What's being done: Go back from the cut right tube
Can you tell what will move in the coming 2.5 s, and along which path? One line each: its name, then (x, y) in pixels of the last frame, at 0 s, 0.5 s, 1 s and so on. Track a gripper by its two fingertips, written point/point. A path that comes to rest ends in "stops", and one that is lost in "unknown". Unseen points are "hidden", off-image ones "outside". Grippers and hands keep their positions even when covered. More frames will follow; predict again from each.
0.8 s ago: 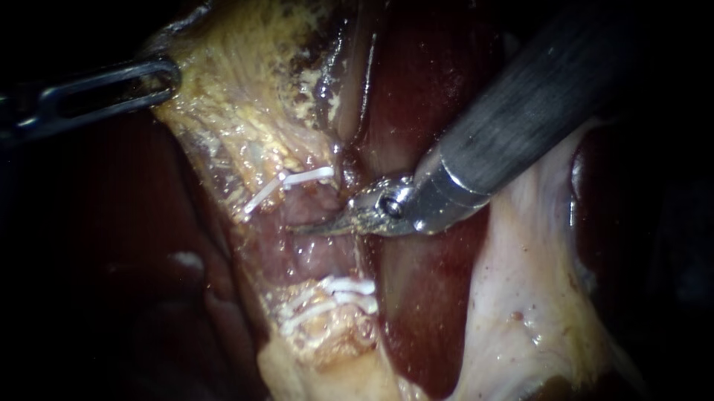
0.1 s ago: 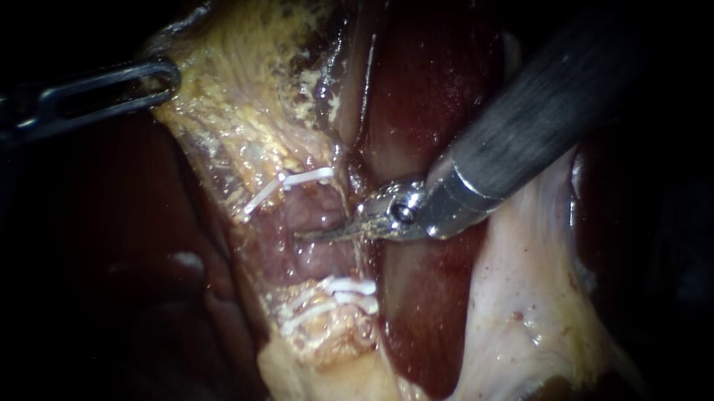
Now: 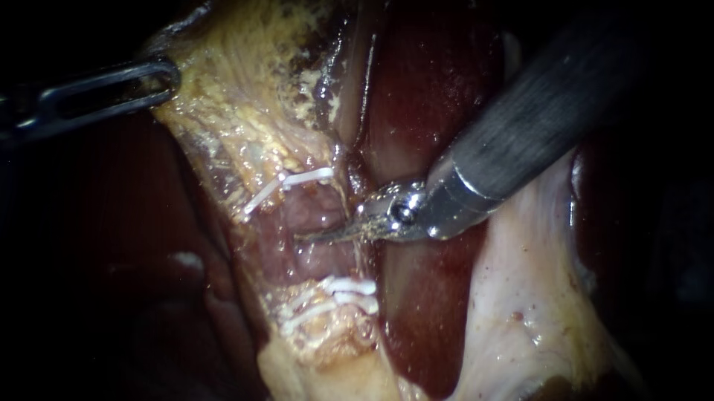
yellowish gallbladder: (258, 89) (258, 90) (261, 92) (279, 94) (297, 96) (311, 98)
left gripper: (176, 70)/(178, 84) (176, 72)/(178, 85) (183, 75)/(185, 88) (216, 81)/(218, 94) (249, 87)/(250, 101) (276, 92)/(277, 106)
right gripper: (296, 236)/(298, 242) (306, 231)/(304, 260) (320, 225)/(317, 273) (355, 213)/(356, 267) (389, 200)/(396, 261) (416, 190)/(427, 256)

